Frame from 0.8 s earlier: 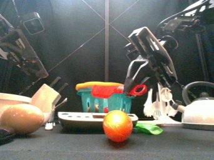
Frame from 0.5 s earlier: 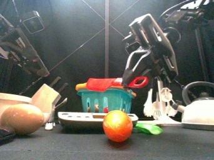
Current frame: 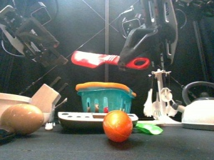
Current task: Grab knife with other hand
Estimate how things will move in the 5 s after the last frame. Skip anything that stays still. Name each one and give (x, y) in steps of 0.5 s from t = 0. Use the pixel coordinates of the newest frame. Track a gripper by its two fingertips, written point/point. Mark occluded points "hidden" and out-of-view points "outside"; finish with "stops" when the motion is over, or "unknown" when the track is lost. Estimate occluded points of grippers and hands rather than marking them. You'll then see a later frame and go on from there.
red plastic knife: (109, 60) (110, 59) (111, 57) (112, 57) (114, 59) (115, 57) (113, 54) (111, 57) (109, 60) stops
left gripper: (58, 44)/(67, 61) (68, 46)/(71, 58) (77, 48)/(75, 54) (81, 50)/(78, 53) (83, 52)/(79, 56) (83, 52)/(80, 55) (82, 51)/(79, 55) (82, 53)/(79, 57) (81, 55)/(78, 59) stops
right gripper: (120, 64)/(123, 69) (123, 63)/(125, 68) (126, 62)/(128, 67) (130, 64)/(131, 68) (134, 65)/(135, 69) (135, 61)/(136, 64) (135, 58)/(136, 62) (134, 55)/(135, 62) (131, 42)/(133, 57) (128, 37)/(132, 54) (141, 39)/(146, 51)

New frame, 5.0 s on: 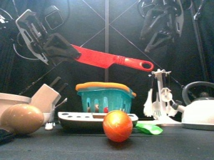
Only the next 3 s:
red plastic knife: (109, 60) (108, 54) (108, 47) (110, 50) (112, 52) (111, 56) (111, 59)
left gripper: (81, 55)/(78, 59) (80, 51)/(77, 55) (79, 47)/(76, 51) (82, 48)/(78, 51) (83, 51)/(80, 55) (82, 57)/(79, 62) (81, 64)/(79, 69)
right gripper: (141, 39)/(146, 51) (142, 41)/(143, 53) (142, 42)/(139, 56) (142, 49)/(141, 55) (141, 54)/(142, 55) (142, 55)/(143, 57) (142, 56)/(143, 58)

